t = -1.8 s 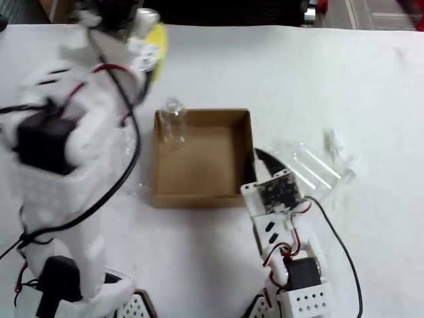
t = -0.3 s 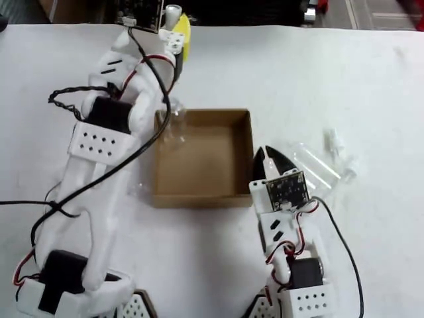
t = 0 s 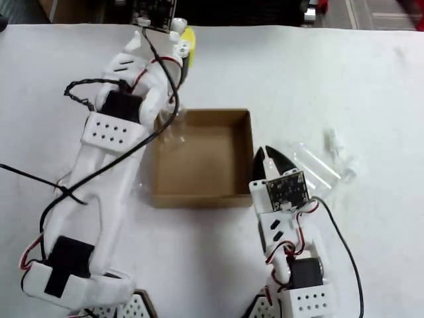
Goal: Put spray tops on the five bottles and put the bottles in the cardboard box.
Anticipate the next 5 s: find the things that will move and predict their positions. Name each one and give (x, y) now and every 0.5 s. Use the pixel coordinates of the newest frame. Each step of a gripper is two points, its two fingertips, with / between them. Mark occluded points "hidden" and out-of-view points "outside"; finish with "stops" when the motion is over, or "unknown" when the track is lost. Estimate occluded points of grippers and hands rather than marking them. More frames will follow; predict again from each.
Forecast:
clear plastic bottle: (173, 123) (173, 123) (173, 123) (173, 124) (170, 128) (167, 129) (168, 136) (169, 142) (170, 148) stops
left gripper: (190, 27)/(180, 28) (188, 48)/(178, 50) (182, 62)/(171, 64) (182, 65)/(171, 68) (193, 72)/(161, 76) (180, 77)/(148, 83) (173, 79)/(143, 85) (165, 81)/(138, 87) (158, 83)/(132, 89) (70, 130)/(44, 141) (67, 171)/(46, 181)
right gripper: (260, 146)/(266, 146) (260, 146)/(266, 146) (260, 146)/(266, 146) (260, 146)/(266, 146) (260, 146)/(266, 146) (260, 146)/(266, 146) (260, 146)/(266, 146) (260, 146)/(266, 146) (260, 146)/(266, 146) (256, 147)/(262, 146) (229, 148)/(235, 145)

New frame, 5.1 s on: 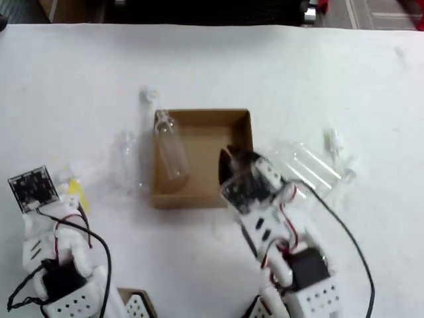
clear plastic bottle: (172, 148) (172, 148) (172, 149) (172, 152) (171, 157) (171, 163) (170, 169) (170, 170) (169, 178) stops
brown cardboard box: (203, 158) (203, 158) (203, 158) (202, 161) (201, 164) (201, 167) (201, 170) stops
white spray top: (149, 104) (149, 104) hidden hidden hidden hidden hidden hidden (120, 120) (119, 120) (114, 124)
left gripper: (71, 179)/(50, 188) (71, 178)/(52, 187) (79, 180)/(63, 187) (85, 181)/(70, 187) stops
right gripper: (222, 148)/(229, 145) (161, 114)/(168, 109) (157, 112)/(165, 107) (161, 119)/(169, 113) (161, 123)/(169, 118) (160, 126)/(168, 121) (160, 130)/(168, 125) (158, 132)/(166, 127) (143, 136)/(151, 131) (139, 132)/(147, 126) (134, 140)/(142, 133)

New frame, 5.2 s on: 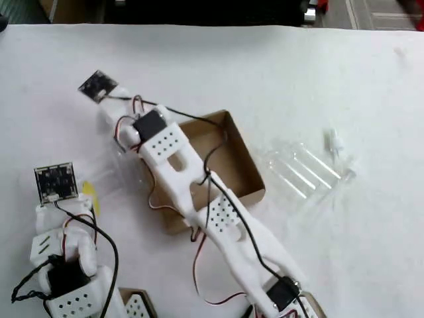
clear plastic bottle: (169, 180) (174, 184) (174, 184) (174, 184) (174, 184) (174, 184) (177, 170) (181, 156) (178, 157) (180, 159) (182, 159)
brown cardboard box: (202, 172) (202, 172) (202, 172) (202, 172) (202, 172) (202, 172) (208, 164) (213, 157) (208, 159) (203, 161) (203, 161)
white spray top: (111, 127) (77, 153) hidden (79, 151) stops
clear plastic bottle: (313, 166) (313, 166) (313, 166) (313, 166) (313, 166) (313, 166) (316, 163) (319, 160) stops
right gripper: (131, 145)/(138, 138) (109, 160)/(115, 153) (107, 141)/(115, 133) (164, 61)/(176, 52) (196, 98)/(209, 91) (229, 136)/(242, 130) (242, 131)/(255, 128) (255, 127)/(267, 126) (249, 130)/(261, 129) (244, 133)/(255, 131) (243, 133)/(258, 130)

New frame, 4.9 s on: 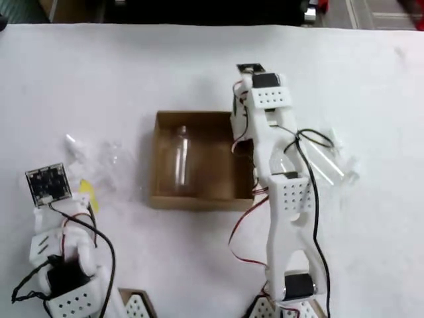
clear plastic bottle: (182, 159) (184, 159) (184, 159) (179, 160) (172, 160) (176, 161) (180, 162) (178, 153) (181, 148) (189, 151) (193, 149)
right gripper: (243, 134)/(257, 131) (244, 129)/(261, 126) (226, 144)/(241, 142) (209, 150)/(224, 145) (189, 138)/(207, 131) (170, 130)/(188, 126) (171, 134)/(184, 131) (168, 125)/(179, 122) (167, 112)/(178, 109) (170, 102)/(181, 98) (168, 95)/(179, 90)

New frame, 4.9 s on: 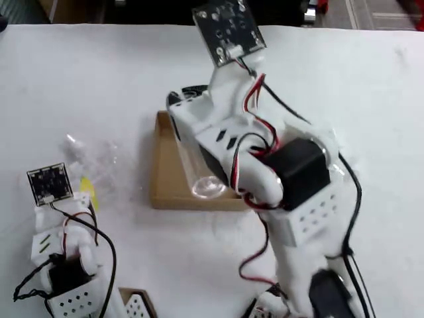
clear plastic bottle: (195, 152) (184, 138) (172, 129) (171, 132) (171, 130) (172, 130) (173, 130) (175, 130) (178, 131) stops
left gripper: (83, 176)/(66, 184) (84, 176)/(67, 184) (87, 177)/(70, 184) (87, 177)/(71, 184) (87, 177)/(71, 184) (89, 177)/(72, 183) (91, 176)/(75, 182) stops
right gripper: (172, 95)/(183, 89) (158, 93)/(168, 89) (150, 90)/(158, 85) (146, 99)/(154, 94) (147, 96)/(155, 91) (149, 94)/(157, 90) (149, 94)/(157, 90) (151, 95)/(163, 89) (152, 96)/(170, 85) (162, 72)/(181, 61) (196, 71)/(211, 63)

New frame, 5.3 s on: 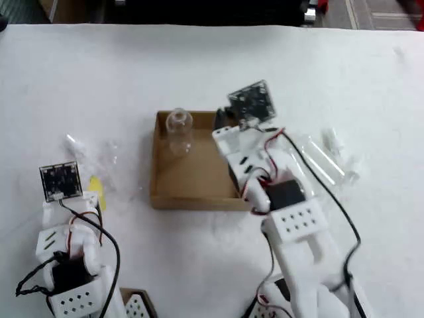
left gripper: (92, 176)/(76, 182) (98, 177)/(81, 182) (99, 178)/(82, 182) (99, 178)/(82, 182) (98, 178)/(81, 182) (97, 170)/(73, 178) (72, 135)/(46, 145) (67, 122)/(38, 132) (82, 135)/(54, 144) (85, 135)/(58, 146) (88, 134)/(61, 147)
right gripper: (219, 109)/(231, 105) (198, 138)/(210, 132) (188, 143)/(200, 136) (187, 144)/(199, 137) (216, 129)/(227, 123) (284, 133)/(290, 134) (284, 137)/(290, 138) (282, 140)/(288, 140) (278, 140)/(284, 141) (275, 140)/(281, 141) (273, 140)/(279, 140)

